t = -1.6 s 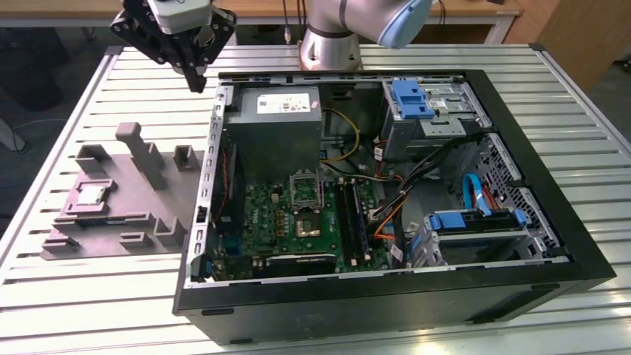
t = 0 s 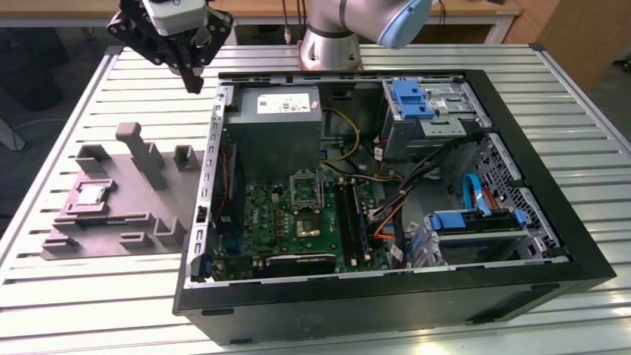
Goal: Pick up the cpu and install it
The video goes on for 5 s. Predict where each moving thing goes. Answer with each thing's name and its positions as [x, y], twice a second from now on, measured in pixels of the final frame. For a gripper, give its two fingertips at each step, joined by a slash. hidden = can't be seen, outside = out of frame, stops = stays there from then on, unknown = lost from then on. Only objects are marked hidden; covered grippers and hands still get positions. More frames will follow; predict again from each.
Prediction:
gripper: [198, 94]/[198, 94] [197, 94]/[197, 94] [196, 94]/[196, 94] [195, 94]/[194, 94] [194, 94]/[193, 94] [193, 95]/[192, 95] [191, 95]/[191, 95] [188, 95]/[188, 95] [184, 95]/[184, 95] [181, 95]/[180, 95] [179, 96]/[178, 96]

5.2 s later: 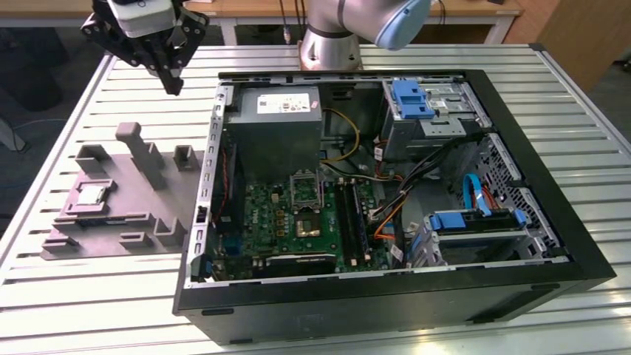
gripper: [178, 96]/[178, 96] [177, 96]/[176, 96] [175, 96]/[175, 96] [175, 96]/[174, 96] [174, 96]/[173, 96] [173, 96]/[172, 96] [171, 96]/[171, 96] [169, 96]/[168, 96] [164, 97]/[163, 97] [158, 97]/[158, 97] [154, 98]/[154, 98]

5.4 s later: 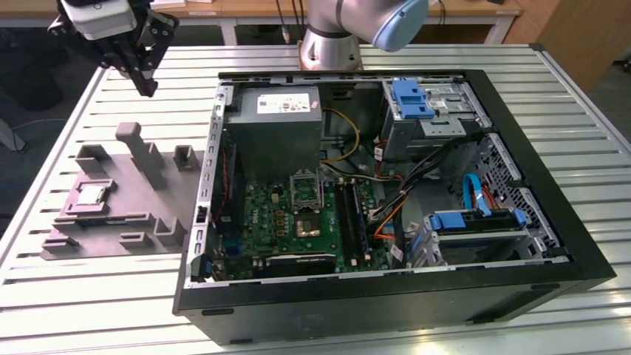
gripper: [152, 98]/[152, 98] [150, 98]/[150, 98] [148, 98]/[148, 98] [146, 99]/[146, 99] [145, 99]/[145, 99] [144, 99]/[143, 99] [142, 99]/[142, 99] stops

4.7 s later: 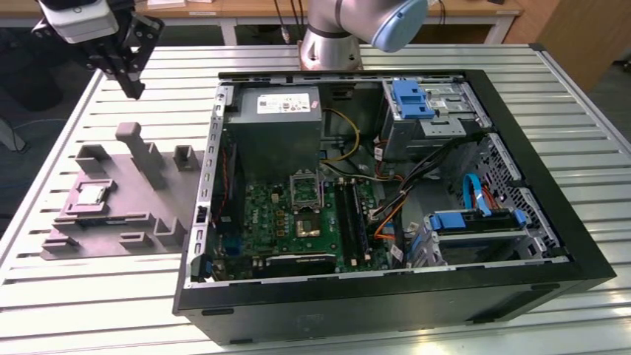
gripper: [139, 100]/[139, 100] [138, 100]/[138, 100] [137, 100]/[137, 100] [136, 100]/[136, 100] [135, 101]/[135, 101] [131, 101]/[131, 101] [127, 102]/[127, 102] [122, 102]/[121, 102] [117, 103]/[117, 103] [113, 103]/[112, 103] [111, 103]/[111, 103]

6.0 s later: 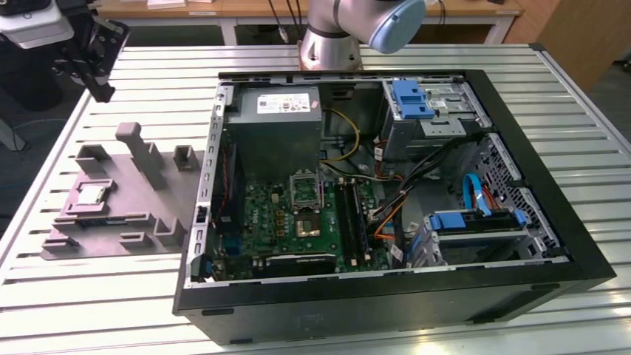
gripper: [109, 104]/[109, 104] [108, 104]/[107, 104] [106, 105]/[106, 105] [105, 105]/[104, 105] [103, 105]/[102, 105] [100, 105]/[100, 105] [98, 106]/[98, 106] [96, 106]/[95, 106] [93, 106]/[92, 106] [87, 107]/[86, 107] [75, 108]/[74, 108]

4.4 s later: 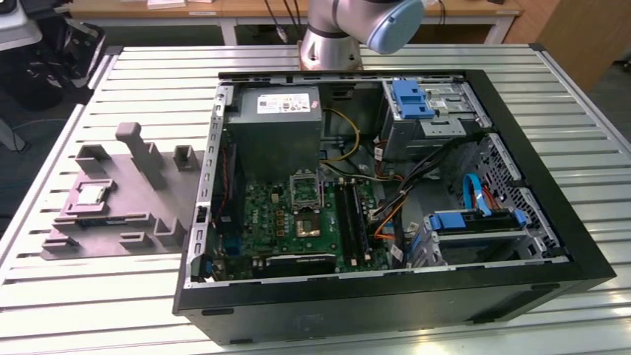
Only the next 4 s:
gripper: [88, 107]/[88, 107] [77, 107]/[77, 107] [63, 108]/[63, 108] [52, 109]/[51, 109] [44, 110]/[43, 110] [35, 110]/[35, 110] [27, 111]/[27, 111] stops

